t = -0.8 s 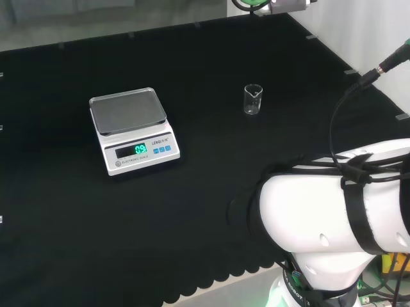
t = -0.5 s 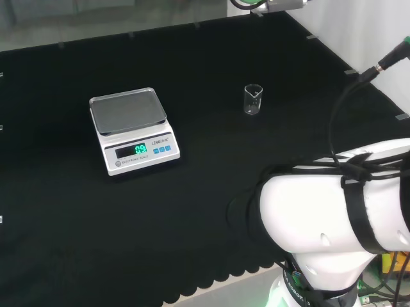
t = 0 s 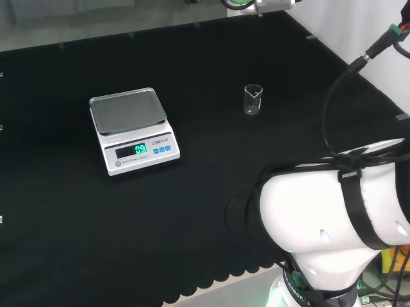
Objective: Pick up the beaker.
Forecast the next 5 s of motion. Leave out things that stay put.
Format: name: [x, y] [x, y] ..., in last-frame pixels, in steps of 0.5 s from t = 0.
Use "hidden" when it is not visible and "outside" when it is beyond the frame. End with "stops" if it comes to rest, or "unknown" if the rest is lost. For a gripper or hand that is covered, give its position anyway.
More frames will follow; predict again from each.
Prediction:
robot's hand: outside outside [217, 5] [227, 16] [234, 30] [243, 48] [250, 65] [248, 77] [247, 88] [246, 93] [246, 97]

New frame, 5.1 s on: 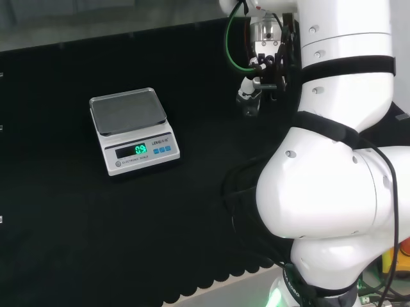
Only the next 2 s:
small clear glass beaker: [252, 101] [251, 104] [250, 101] [247, 89] [242, 62]
robot's hand: [246, 98] [248, 100] [247, 98] [245, 86] [239, 58]

